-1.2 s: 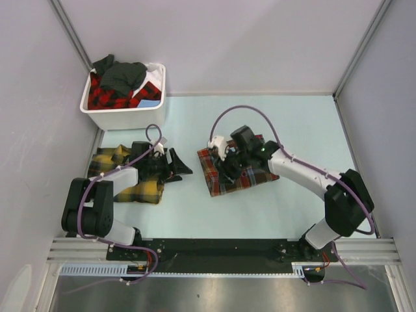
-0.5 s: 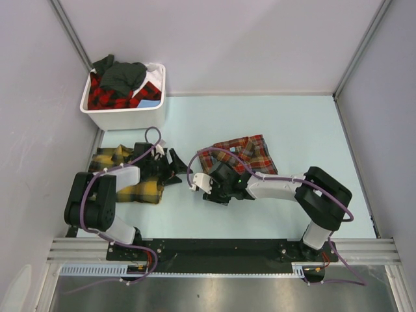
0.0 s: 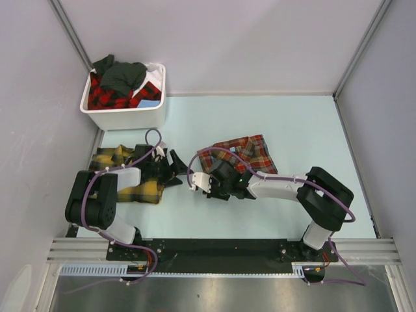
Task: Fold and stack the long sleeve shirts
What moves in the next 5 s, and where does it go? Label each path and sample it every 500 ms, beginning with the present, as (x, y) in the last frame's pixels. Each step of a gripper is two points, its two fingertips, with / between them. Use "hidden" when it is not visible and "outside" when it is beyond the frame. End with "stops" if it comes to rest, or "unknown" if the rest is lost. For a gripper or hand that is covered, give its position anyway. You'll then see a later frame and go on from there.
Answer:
red plaid folded shirt: (237, 165) (237, 163) (237, 163) (235, 164) (223, 167) (195, 167) (170, 165) (154, 163) (146, 163) (140, 164) (132, 164)
robot's left gripper: (183, 182)/(193, 172) (197, 180)/(206, 170) (204, 175)/(213, 162) (208, 173)/(215, 163) (204, 168)/(204, 168) (173, 163)/(173, 163) (148, 154)/(148, 154) (139, 150)/(139, 150) (136, 151)/(136, 151) (129, 151)/(129, 151) (114, 150)/(114, 150)
robot's right gripper: (214, 194)/(215, 194) (216, 186)/(216, 186) (215, 187)/(215, 187) (214, 185)/(214, 185) (207, 195)/(209, 181) (224, 186)/(231, 166) (234, 187)/(241, 168) (237, 188)/(245, 168) (240, 189)/(248, 169) stops

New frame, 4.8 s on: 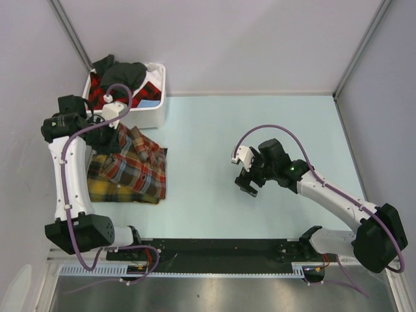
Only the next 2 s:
robot's left gripper: (120, 150)/(120, 150) (105, 151)/(105, 151) (99, 160)/(100, 161) (85, 151)/(101, 155) (155, 120)/(172, 132)
robot's right gripper: (241, 189)/(249, 169) (241, 188)/(249, 168) (242, 187)/(250, 167) (251, 166)/(263, 150) (278, 139)/(296, 136)

